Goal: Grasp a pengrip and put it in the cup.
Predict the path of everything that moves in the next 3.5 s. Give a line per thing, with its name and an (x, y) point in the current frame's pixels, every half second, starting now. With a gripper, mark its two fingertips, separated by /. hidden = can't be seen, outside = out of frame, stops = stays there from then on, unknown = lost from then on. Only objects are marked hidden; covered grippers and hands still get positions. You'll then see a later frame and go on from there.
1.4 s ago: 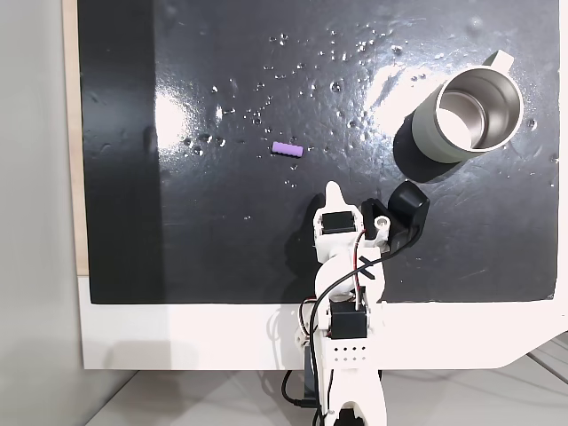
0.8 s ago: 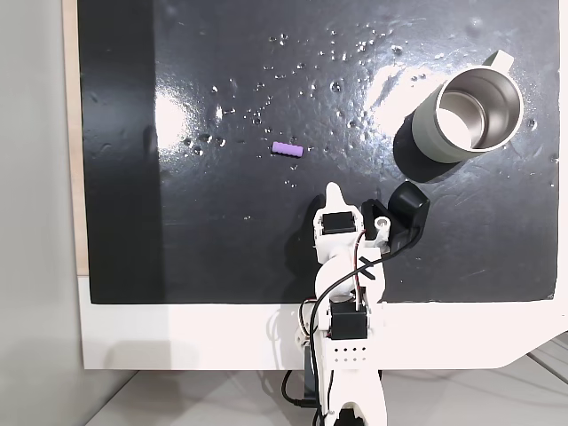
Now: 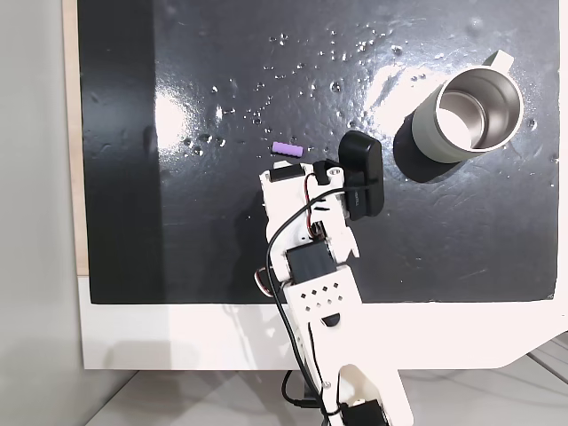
purple pen grip: (288, 149) hidden hidden hidden hidden hidden hidden (477, 110)
gripper: (282, 170)/(282, 169) (283, 158)/(284, 132) (288, 166)/(290, 140) (289, 163)/(289, 159) (304, 148)/(304, 147) (409, 143)/(409, 141) (484, 111)/(484, 110) (484, 115)/(491, 73)

